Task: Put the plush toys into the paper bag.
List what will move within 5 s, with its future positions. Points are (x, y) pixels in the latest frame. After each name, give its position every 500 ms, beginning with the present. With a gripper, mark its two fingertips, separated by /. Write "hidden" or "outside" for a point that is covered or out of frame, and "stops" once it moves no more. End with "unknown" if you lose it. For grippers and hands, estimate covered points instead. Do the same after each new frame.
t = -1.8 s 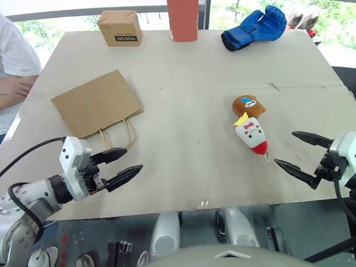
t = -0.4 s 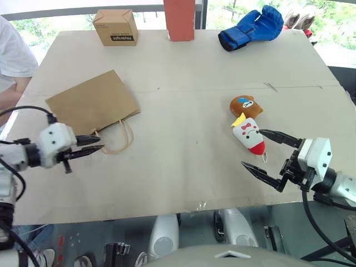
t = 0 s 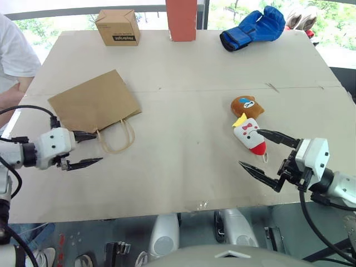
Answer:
brown paper bag: (95, 103) (97, 104) (127, 122) (148, 128) (150, 121) (147, 117) (148, 117) (152, 118) (156, 119) (160, 123) (161, 127)
white and red plush toy: (250, 135) (250, 135) (248, 134) (248, 134) (249, 134) (250, 134) (251, 133) (252, 128) (253, 124) (217, 111) (194, 125)
left gripper: (98, 136)/(103, 158) (116, 138)/(118, 141) (154, 119)/(155, 121) (180, 104)/(182, 106) (169, 76)/(171, 78) (151, 69)/(153, 70) (152, 77)/(154, 79) (160, 80)/(162, 82) (169, 83)/(170, 86) (172, 89)/(174, 91) (172, 96)/(174, 98)
right gripper: (256, 130)/(239, 161) (256, 130)/(238, 161) (215, 130)/(208, 142) (172, 134)/(170, 138) (153, 126)/(150, 133) (152, 118)/(148, 129) (172, 115)/(169, 121) (209, 113)/(205, 119) (246, 111)/(240, 116) (208, 96)/(204, 102) (186, 109)/(183, 120)

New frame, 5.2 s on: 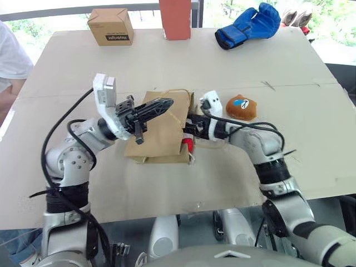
brown paper bag: (161, 128) (161, 125) (157, 120) (156, 120) (153, 123) (151, 126) (156, 132) (187, 123) (176, 126) (157, 138) (156, 137)
white and red plush toy: (184, 131) (185, 131) (180, 125) (176, 123) (174, 125) (172, 126) (173, 122) (199, 111) hidden hidden hidden
brown bear plush toy: (241, 108) (243, 108) (244, 106) (184, 113) (182, 116) (180, 119) (182, 118) (215, 100) (191, 118) (178, 130) (174, 134)
left gripper: (172, 99)/(174, 101) (160, 85)/(161, 87) (157, 77)/(159, 80) (164, 76)/(166, 78) (162, 78)/(163, 80) (159, 81)/(161, 83) (170, 74)/(171, 77) (171, 68)/(172, 71) (152, 90)/(154, 92) (160, 86)/(161, 88) (138, 88)/(140, 91)
right gripper: (177, 113)/(174, 127) (239, 83)/(217, 100) (240, 102)/(235, 111) (182, 110)/(181, 116) (182, 113)/(181, 119) (182, 116)/(182, 123) (188, 116)/(189, 123) (224, 100)/(222, 107) (201, 115)/(201, 122) (172, 125)/(181, 139) (229, 118)/(220, 135)

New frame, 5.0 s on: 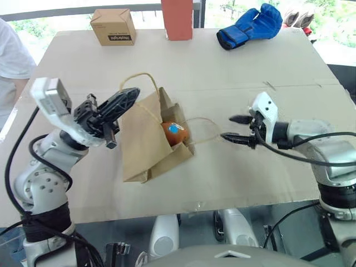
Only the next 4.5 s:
brown paper bag: (156, 137) (156, 137) (154, 137) (154, 137) (163, 113) (168, 104) (162, 101) (163, 96) (164, 91) (164, 88)
brown bear plush toy: (174, 134) (172, 133) (170, 133) (170, 134) (166, 102) (172, 91) (164, 88) (162, 83) (160, 78) (160, 76)
left gripper: (138, 88)/(140, 91) (131, 93)/(133, 96) (126, 95)/(128, 97) (126, 92)/(128, 95) (123, 65)/(125, 67) (135, 81)/(141, 86) (121, 89)/(132, 96) (135, 96)/(142, 100) (149, 103)/(152, 104) (154, 105)/(156, 105)
right gripper: (229, 118)/(220, 135) (200, 129)/(199, 130) (220, 126)/(220, 127) (204, 128)/(204, 130) (206, 72)/(206, 74) (217, 83)/(212, 90) (223, 99)/(213, 112) (205, 108)/(199, 118) (186, 118)/(184, 124) (187, 123)/(187, 127)

